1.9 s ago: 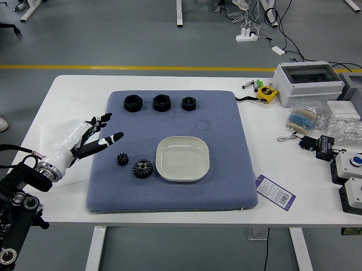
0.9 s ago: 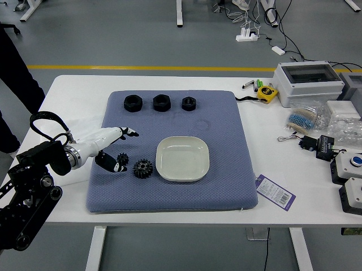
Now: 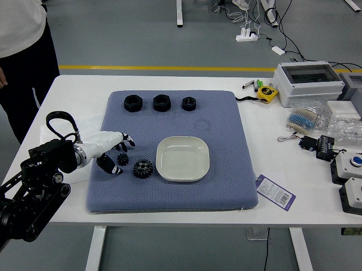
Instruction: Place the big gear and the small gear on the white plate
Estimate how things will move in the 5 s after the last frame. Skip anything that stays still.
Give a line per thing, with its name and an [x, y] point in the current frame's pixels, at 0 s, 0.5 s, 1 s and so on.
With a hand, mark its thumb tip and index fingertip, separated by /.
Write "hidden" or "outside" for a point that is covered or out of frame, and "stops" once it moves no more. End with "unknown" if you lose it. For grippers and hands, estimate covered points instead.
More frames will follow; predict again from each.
small black gear: [123, 159] [124, 159] [135, 151] [159, 154] [178, 159] [180, 167] stops
white and black robot hand: [122, 172]/[135, 146] [120, 167]/[130, 155] [132, 160]/[141, 147] [156, 163]/[166, 150] [173, 167]/[183, 150] [167, 168]/[176, 137] [141, 178]/[154, 147] [139, 183]/[154, 152] [141, 183]/[156, 154] [140, 180]/[153, 157] [140, 180]/[150, 161]

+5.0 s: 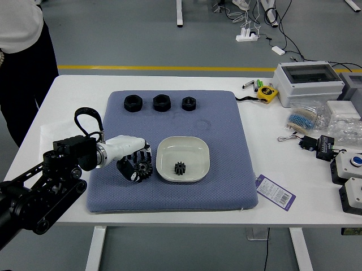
big black gear: [143, 169] [141, 165] [143, 151] [177, 150] [182, 146] [186, 151] stops
white and black robot hand: [140, 180]/[150, 161] [137, 176]/[147, 158] [140, 163]/[149, 143] [173, 161]/[183, 141] [178, 155]/[189, 134] [183, 146]/[189, 118] [166, 112]/[156, 83] [118, 102]/[107, 85] [89, 101]/[78, 90] [86, 104]/[75, 93] [84, 99]/[80, 95]

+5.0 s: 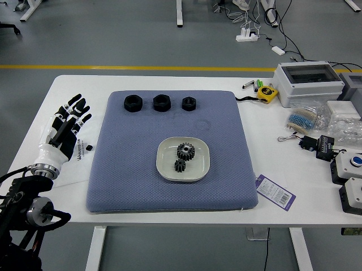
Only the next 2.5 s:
white and black robot hand: [84, 99]/[80, 95] [64, 94]/[84, 97] [58, 93]/[75, 94] [64, 96]/[77, 97] [70, 97]/[80, 98] [74, 97]/[81, 96]

